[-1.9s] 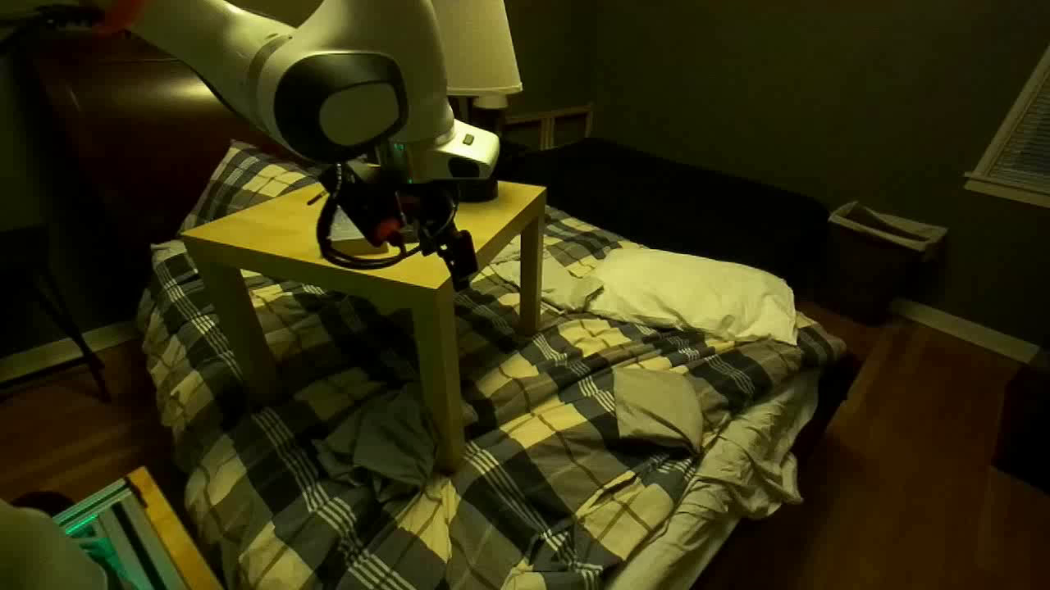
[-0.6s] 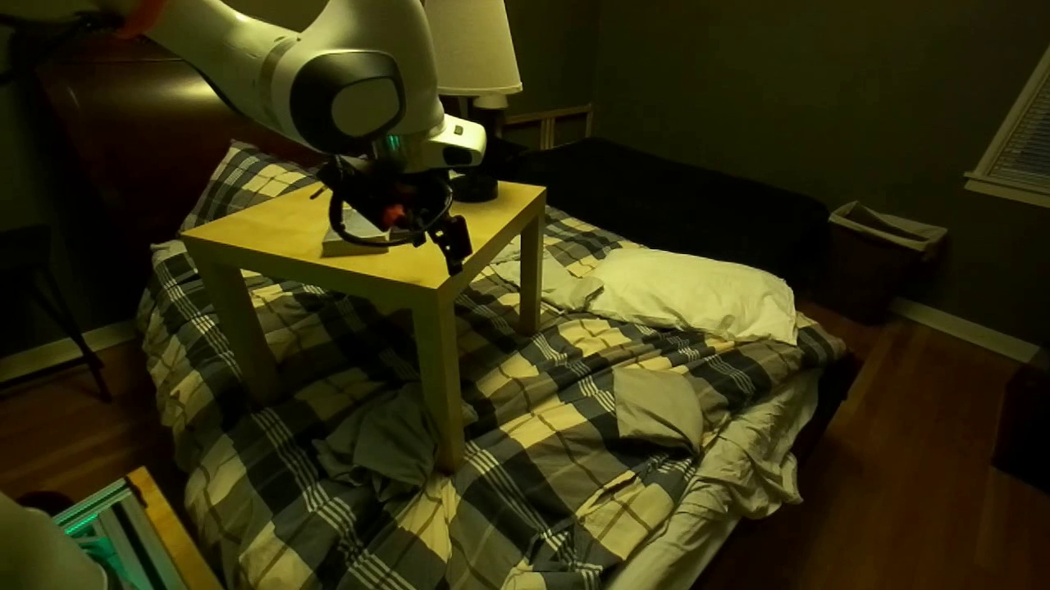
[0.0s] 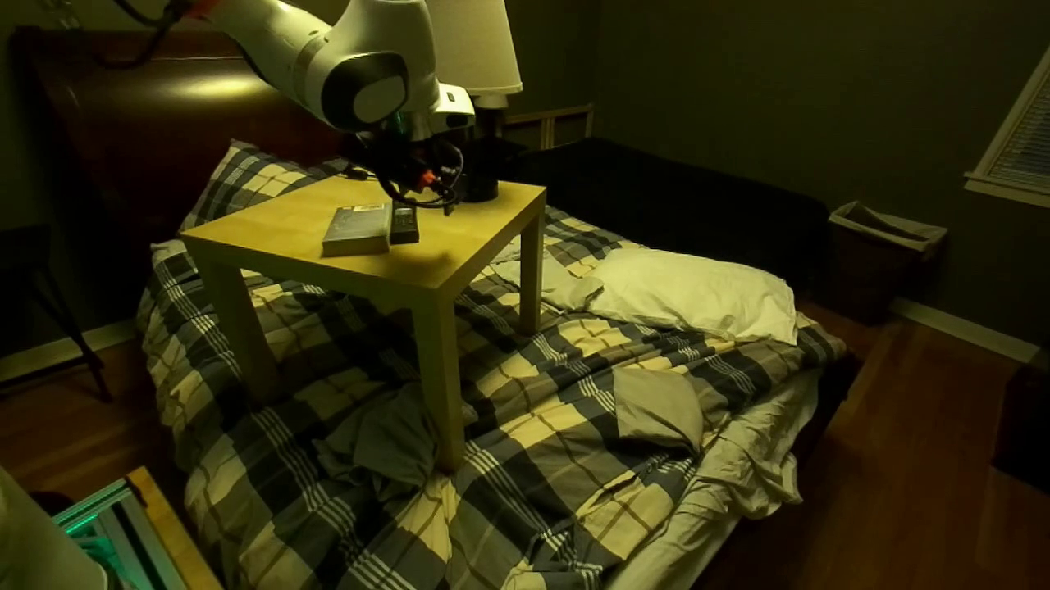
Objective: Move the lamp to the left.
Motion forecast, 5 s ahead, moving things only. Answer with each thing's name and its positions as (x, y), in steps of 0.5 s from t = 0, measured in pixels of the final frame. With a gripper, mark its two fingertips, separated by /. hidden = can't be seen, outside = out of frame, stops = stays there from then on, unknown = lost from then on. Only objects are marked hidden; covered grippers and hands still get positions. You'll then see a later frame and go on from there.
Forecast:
table lamp with white shade and black base: (471, 92) (471, 92) (471, 92) (471, 92) (471, 92) (471, 92) (471, 92) (470, 91) (464, 89) (433, 87) (375, 86)
gripper: (448, 212)/(407, 194) (437, 169)/(395, 153) (462, 158)/(420, 145) (473, 166)/(433, 157) (468, 157)/(428, 151) (469, 147)/(430, 143) (474, 132)/(435, 132) (471, 122)/(448, 122) (467, 121)/(461, 122) (436, 118)/(431, 118) (380, 109)/(374, 109)

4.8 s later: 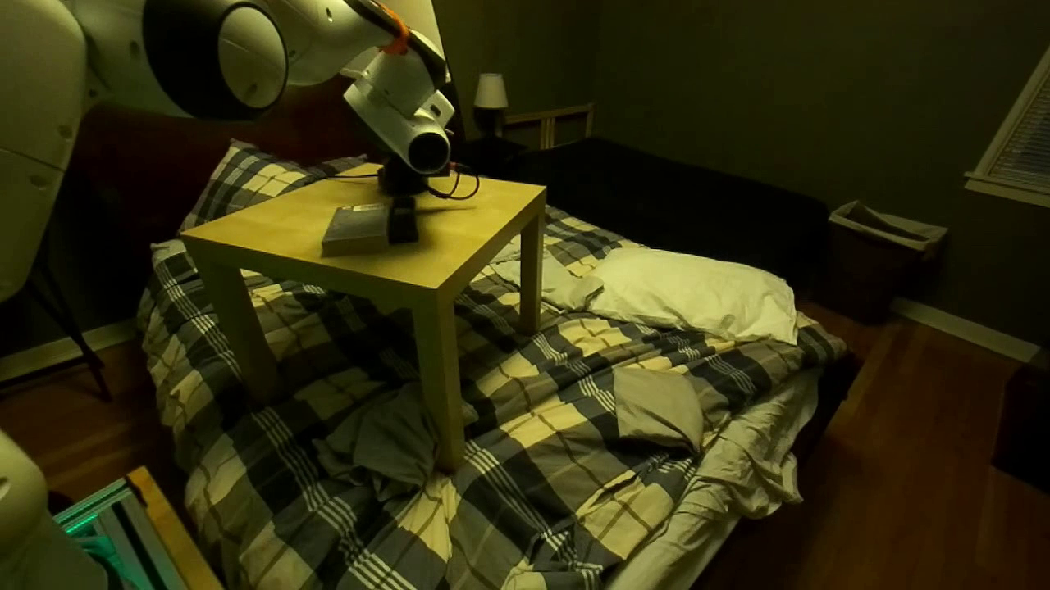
table lamp with white shade and black base: (394, 85) (348, 87) (341, 85) (337, 84) (335, 84) (342, 85) stops
gripper: (401, 110)/(395, 110) (356, 113)/(350, 113) (344, 111)/(338, 111) (344, 109)/(339, 110) (342, 107)/(336, 108) (353, 108)/(335, 112) (368, 112)/(334, 120) (388, 106)/(355, 119) (435, 116)/(404, 130) (475, 121)/(442, 134) (493, 142)/(456, 148)

